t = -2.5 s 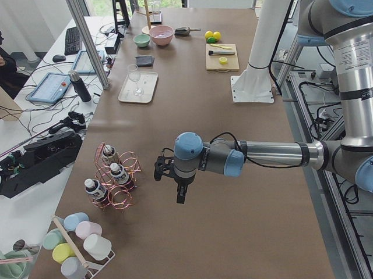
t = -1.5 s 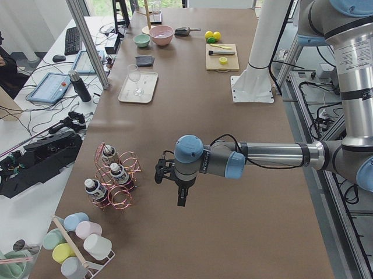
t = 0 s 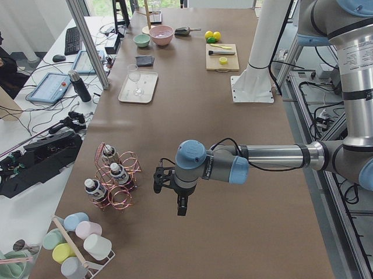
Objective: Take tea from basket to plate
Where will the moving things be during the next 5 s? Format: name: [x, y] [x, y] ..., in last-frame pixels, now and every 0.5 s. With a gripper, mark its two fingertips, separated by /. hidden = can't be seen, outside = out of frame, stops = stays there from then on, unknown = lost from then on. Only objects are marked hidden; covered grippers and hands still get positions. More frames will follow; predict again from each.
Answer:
copper wire basket: [117, 179] [117, 179] [117, 179] [117, 179] [117, 179] [117, 179] [119, 174] [121, 169] [133, 157] [162, 127] [181, 100]
tea bottle: [112, 159] [112, 159] [112, 159] [112, 159] [112, 159] [112, 159] [113, 154] [115, 149] [126, 137] [153, 109] [171, 85]
tea bottle: [122, 177] [122, 177] [122, 177] [122, 177] [122, 177] [122, 176] [124, 171] [127, 165] [139, 153] [168, 123] [187, 97]
tea bottle: [98, 192] [98, 192] [98, 192] [98, 192] [98, 192] [98, 192] [100, 187] [102, 181] [115, 168] [148, 137] [170, 109]
robot's left gripper: [180, 211]/[182, 190] [180, 214]/[181, 192] [175, 206]/[171, 184] [151, 179]/[134, 163] [117, 157]/[94, 149] [110, 152]/[87, 147] [111, 157]/[91, 152] [101, 150]/[96, 148] [120, 125]/[115, 123] [155, 92]/[150, 90] [178, 66]/[174, 66]
robot's right gripper: [180, 12]/[180, 7] [178, 15]/[175, 12] [177, 26]/[171, 24] [173, 35]/[165, 33] [177, 41]/[167, 39] [181, 41]/[170, 39] [185, 41]/[173, 39] [186, 42]/[174, 39] stops

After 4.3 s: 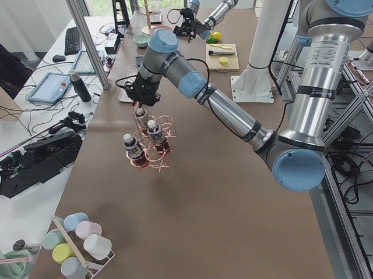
copper wire basket: [152, 141] [173, 112] [182, 98] [183, 93] [185, 88] [185, 87] stops
tea bottle: [144, 121] [163, 95] [172, 83] [174, 79] [175, 75] [175, 74] [174, 74] [174, 73] stops
tea bottle: [159, 137] [179, 108] [188, 94] [189, 90] [191, 85] [191, 83] stops
tea bottle: [136, 151] [161, 121] [172, 106] [175, 100] [177, 95] [177, 93] [177, 92] stops
robot's left gripper: [140, 107]/[134, 105] [170, 79]/[166, 78] [182, 61]/[178, 61] [182, 61]/[178, 60] [182, 59]/[179, 58] stops
robot's right gripper: [187, 44]/[175, 41] [187, 44]/[175, 42] [187, 44]/[175, 42] [187, 44]/[174, 41] [186, 43]/[174, 41] [187, 43]/[174, 41] [187, 47]/[174, 44] [183, 52]/[170, 49] [180, 55]/[167, 53] [177, 59]/[164, 56] [177, 61]/[164, 58]

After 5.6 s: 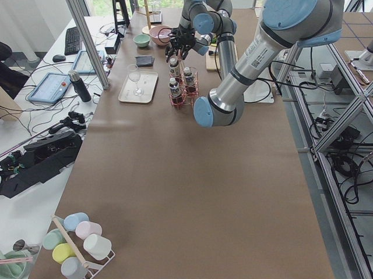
copper wire basket: [184, 85] [183, 84] [183, 84] [183, 84] [181, 83] [180, 83] [177, 88] [174, 95] [164, 106] [137, 127] [119, 144]
tea bottle: [175, 70] [174, 66] [172, 62] [171, 58] [160, 43] [144, 36] [140, 43] [138, 54] [138, 63] [141, 67] [143, 70]
tea bottle: [189, 81] [189, 81] [189, 80] [188, 80] [187, 80] [186, 81] [183, 86] [180, 93] [170, 104] [143, 125] [125, 142]
tea bottle: [175, 91] [175, 91] [174, 91] [174, 91] [173, 91] [172, 91] [168, 97] [164, 104] [152, 116] [121, 137] [101, 155]
robot's left gripper: [181, 57]/[177, 56] [181, 57]/[177, 56] [180, 56]/[176, 56] [180, 57]/[176, 56] [179, 56]/[176, 56] [180, 57]/[177, 57] [176, 56]/[172, 55] [172, 61]/[168, 60] [159, 74]/[155, 73] [126, 94]/[122, 92] [99, 117]/[94, 116]
robot's right gripper: [175, 65]/[166, 63] [174, 65]/[169, 64] [173, 59]/[168, 58] [169, 46]/[164, 45] [158, 28]/[153, 27] [139, 21]/[135, 19] [124, 27]/[121, 25] [126, 43]/[124, 40] [132, 53]/[130, 50] [135, 56]/[132, 53] [137, 58]/[134, 55]

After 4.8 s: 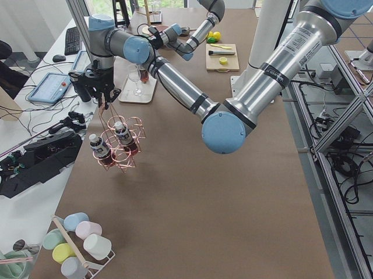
copper wire basket: [120, 141] [116, 150] [113, 159] [113, 164] [114, 168] [115, 172] stops
tea bottle: [126, 138] [122, 147] [119, 156] [119, 162] [120, 166] [120, 170] stops
tea bottle: [102, 151] [99, 161] [96, 172] [95, 178] [96, 182] [97, 186] stops
robot's left gripper: [106, 110]/[101, 109] [93, 124]/[88, 123] [94, 133]/[89, 132] [93, 143]/[87, 142] [95, 146]/[86, 145] [102, 138]/[79, 133] [122, 135]/[103, 126] [145, 156]/[131, 143] [161, 191]/[154, 171] [164, 202]/[163, 180] [170, 197]/[169, 177]
robot's right gripper: [136, 57]/[134, 55] [137, 58]/[135, 56] [139, 59]/[136, 56] [140, 58]/[135, 53] [142, 52]/[134, 46] [139, 44]/[132, 39] [146, 41]/[141, 37] [161, 35]/[160, 33] [176, 27]/[179, 24] [187, 21]/[190, 18] [192, 18]/[193, 14]

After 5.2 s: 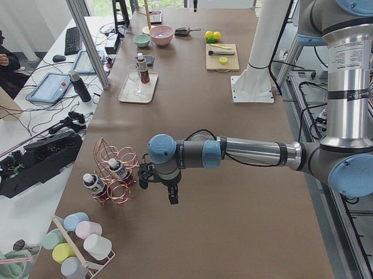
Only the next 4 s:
robot's left gripper: [175, 200]/[174, 179] [177, 202]/[176, 181] [175, 198]/[174, 178] [175, 198]/[178, 177] [177, 204]/[182, 183] [180, 208]/[184, 186] [185, 212]/[188, 190] stops
robot's right gripper: [193, 16]/[193, 12] [187, 11]/[187, 6] stops

